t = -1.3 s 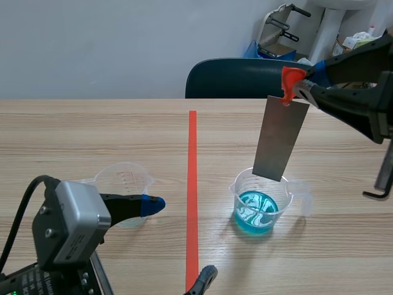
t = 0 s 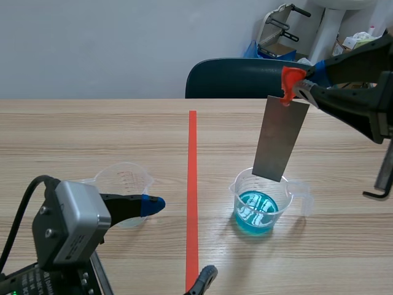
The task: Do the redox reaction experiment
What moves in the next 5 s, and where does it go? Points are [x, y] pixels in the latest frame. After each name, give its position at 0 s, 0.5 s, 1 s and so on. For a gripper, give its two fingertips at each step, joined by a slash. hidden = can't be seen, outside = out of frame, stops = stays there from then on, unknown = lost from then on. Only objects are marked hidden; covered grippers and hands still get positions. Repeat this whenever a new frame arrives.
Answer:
robot's left gripper: [161, 208]/[206, 263] [161, 208]/[206, 263] [187, 215]/[204, 232] [217, 184]/[217, 184] [241, 174]/[241, 174] [249, 169]/[249, 169] [217, 185]/[217, 185] [118, 207]/[118, 207] [19, 211]/[19, 211] outside outside/[10, 214]

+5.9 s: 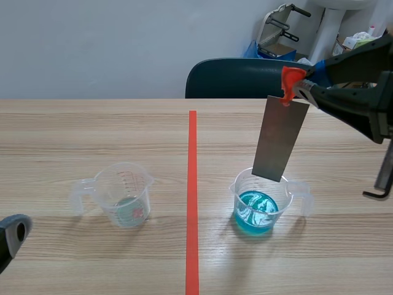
metal plate with red tape tab: [280, 130] [280, 130] [280, 130] [280, 130] [280, 130] [280, 130] [280, 130] [253, 125] [204, 119] [139, 120] [104, 126]
robot's right gripper: [302, 82]/[303, 81] [302, 82]/[303, 81] [302, 82]/[303, 81] [302, 82]/[303, 81] [302, 82]/[303, 81] [302, 82]/[303, 81] [302, 82]/[303, 81] [292, 79]/[293, 78] [217, 63]/[218, 62] [131, 68]/[131, 66] [90, 75]/[90, 74]

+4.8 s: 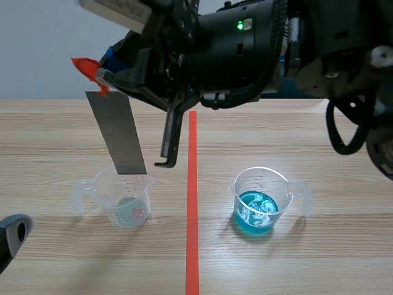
metal plate with red tape tab: [116, 125] [97, 128] [94, 129] [94, 130] [94, 129] [94, 129] [94, 129] [94, 129] [94, 129] [94, 129] [103, 144]
robot's right gripper: [102, 72]/[103, 70] [74, 74]/[74, 72] [77, 76]/[77, 74] [77, 76]/[77, 74] [77, 76]/[77, 74] [77, 76]/[77, 74] [77, 76]/[77, 74] [77, 76]/[77, 74] [77, 76]/[77, 74] [77, 76]/[77, 74] [96, 99]/[96, 98]

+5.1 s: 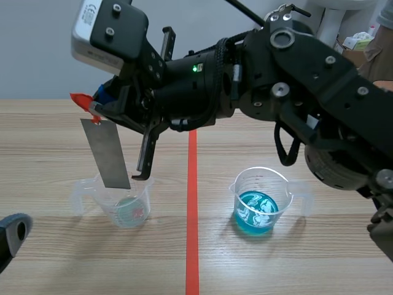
metal plate with red tape tab: [105, 147] [117, 171] [113, 186] [110, 196] [109, 199] [108, 202] [107, 204] [107, 204] [107, 204] [106, 206] [105, 207]
robot's right gripper: [95, 105]/[95, 104] [102, 140]/[103, 139] [97, 144]/[98, 142] [84, 193]/[95, 124] [79, 192]/[91, 122] [79, 192]/[91, 122] [79, 192]/[91, 122] [79, 192]/[91, 122] [79, 192]/[91, 122] [81, 195]/[93, 125] [81, 200]/[93, 130]

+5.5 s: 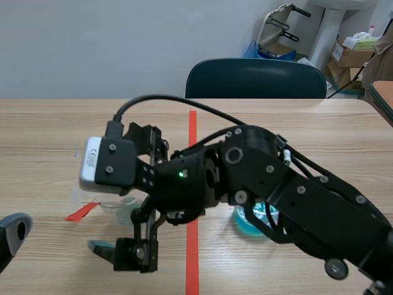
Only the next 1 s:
robot's left gripper: outside/[17, 215] outside/[13, 213] outside
robot's right gripper: [91, 235]/[104, 164] [172, 197]/[203, 129] [272, 141]/[321, 94]

